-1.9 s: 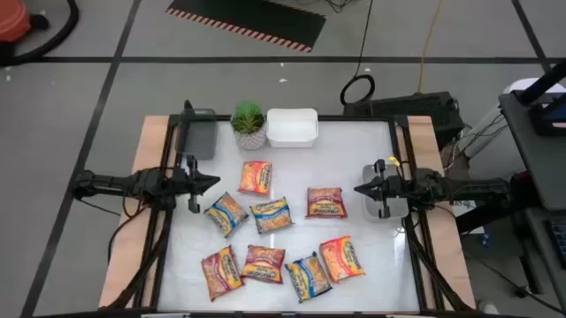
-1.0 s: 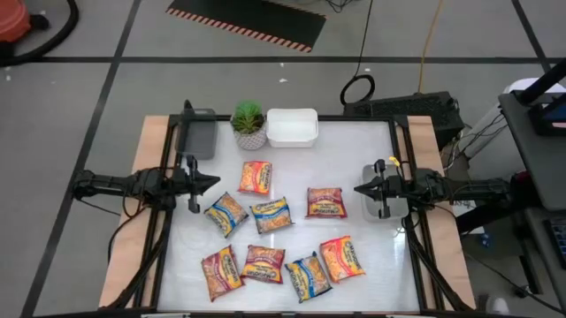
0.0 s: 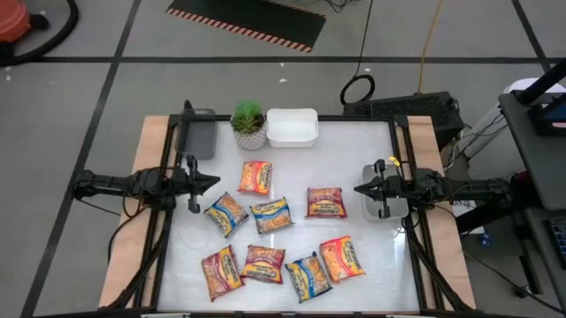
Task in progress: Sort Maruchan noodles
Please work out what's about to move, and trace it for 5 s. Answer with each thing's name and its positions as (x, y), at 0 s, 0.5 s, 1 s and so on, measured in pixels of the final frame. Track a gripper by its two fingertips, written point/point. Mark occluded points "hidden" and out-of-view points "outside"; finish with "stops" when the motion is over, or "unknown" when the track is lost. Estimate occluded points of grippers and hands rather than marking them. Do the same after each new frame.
robot's right gripper: (353, 191)/(353, 191) (353, 191)/(353, 191) (353, 191)/(353, 191) (353, 191)/(353, 191) (353, 191)/(353, 191) (352, 187)/(352, 187) (336, 179)/(336, 179) (333, 188)/(333, 188) (344, 210)/(346, 203) (346, 222)/(349, 211) (345, 223)/(348, 212)

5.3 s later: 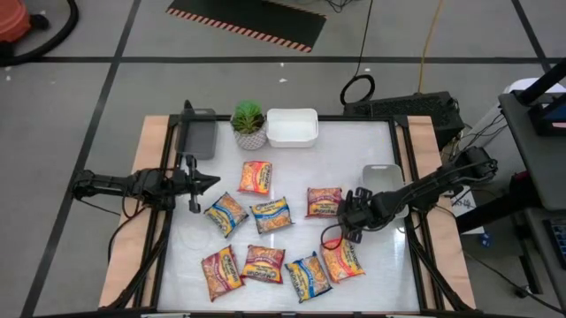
maroon noodle packet: (325, 202) (325, 202) (322, 200) (319, 195) (318, 188) (309, 188) (299, 201) (297, 211) (296, 219) (300, 231) (301, 231)
robot's left gripper: (221, 179)/(221, 180) (221, 179)/(221, 180) (221, 179)/(221, 180) (220, 175)/(220, 176) (220, 175)/(220, 176) (220, 179)/(221, 181) (225, 186)/(223, 198) (234, 200)/(230, 214) (262, 216)/(257, 231) (287, 217)/(279, 243) (300, 224)/(291, 250)
robot's right gripper: (347, 221)/(350, 210) (342, 220)/(345, 210) (339, 215)/(339, 215) (332, 202)/(332, 202) (320, 183)/(320, 183) (311, 182)/(311, 182) (300, 197)/(300, 197) (297, 204)/(297, 204) (299, 215)/(299, 215) (303, 226)/(303, 226) (302, 226)/(302, 226)

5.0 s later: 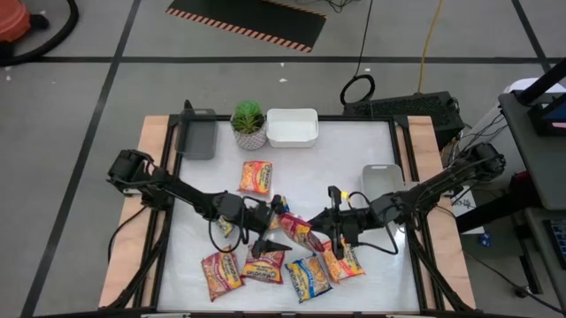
maroon noodle packet: (301, 231) (298, 228) (296, 224) (294, 220) (284, 208) (277, 199) (278, 203) (280, 207) stops
robot's left gripper: (300, 224)/(291, 250) (297, 233)/(293, 245) (298, 230)/(294, 241) (291, 218)/(289, 228) (270, 194)/(273, 205) (275, 198)/(278, 209) (278, 204)/(279, 215) (278, 204)/(279, 215) (279, 208)/(279, 219) stops
robot's right gripper: (302, 226)/(302, 226) (302, 227)/(302, 227) (302, 211)/(303, 207) (309, 213)/(312, 196) (307, 219)/(310, 197) (300, 219)/(302, 197) (296, 216)/(298, 193) (292, 218)/(293, 196) (287, 222)/(287, 203) (289, 226)/(286, 209) (287, 218)/(286, 210)

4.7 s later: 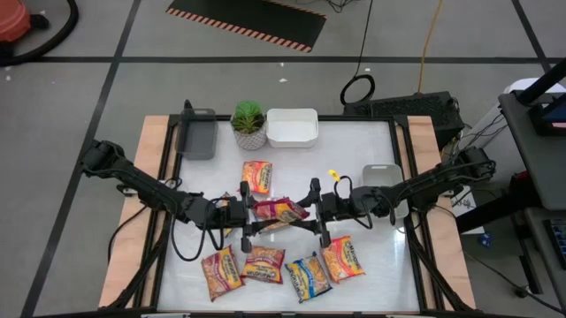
maroon noodle packet: (281, 210) (280, 211) (279, 206) (283, 189) (287, 158) (290, 141) (292, 128) (294, 115) (302, 107) (307, 107) (292, 110)
robot's left gripper: (279, 208)/(279, 220) (279, 210)/(279, 222) (272, 200)/(274, 222) (246, 184)/(251, 204) (242, 179)/(248, 199) (238, 179)/(245, 199) (239, 176)/(245, 196) (240, 174)/(247, 193) stops
robot's right gripper: (288, 222)/(286, 209) (287, 218)/(286, 210) (286, 213)/(286, 205) (288, 197)/(290, 190) (289, 166)/(293, 160) (298, 134)/(303, 130) (302, 123)/(308, 121) (293, 123)/(298, 120) (301, 115)/(307, 113) (307, 118)/(312, 117) (286, 122)/(292, 120)

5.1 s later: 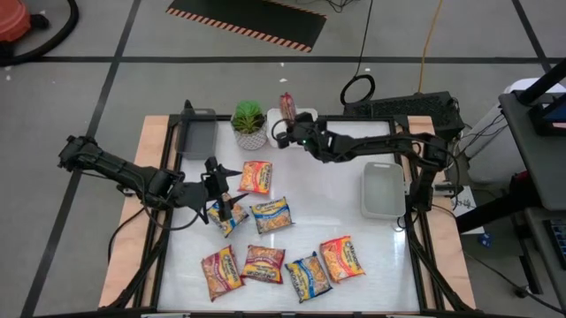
maroon noodle packet: (288, 110) (297, 110) (301, 111) (305, 114) (305, 114) (304, 120) (302, 120) (304, 114) (305, 97) (304, 111) (302, 125)
robot's right gripper: (288, 121)/(294, 119) (296, 119)/(302, 117) (300, 122)/(306, 120) (304, 125)/(310, 123) (303, 125)/(311, 123) (304, 124)/(312, 121) (303, 124)/(308, 122) (305, 115)/(309, 113) (300, 98)/(304, 97) (301, 106)/(305, 106) (301, 116)/(307, 115)

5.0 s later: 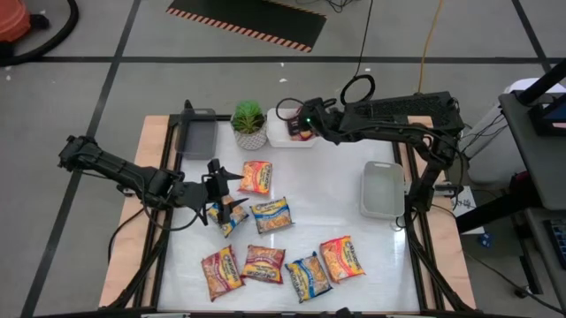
maroon noodle packet: (302, 125) (300, 126) (300, 126) (301, 126) (300, 126) (299, 124) (301, 117) (304, 110) (308, 109) stops
robot's right gripper: (301, 116)/(307, 115) (297, 125)/(308, 121) (299, 124)/(310, 121) (302, 118)/(313, 115) (303, 121)/(312, 119) (303, 117)/(304, 116) (303, 107)/(304, 107) (311, 107)/(311, 107) stops

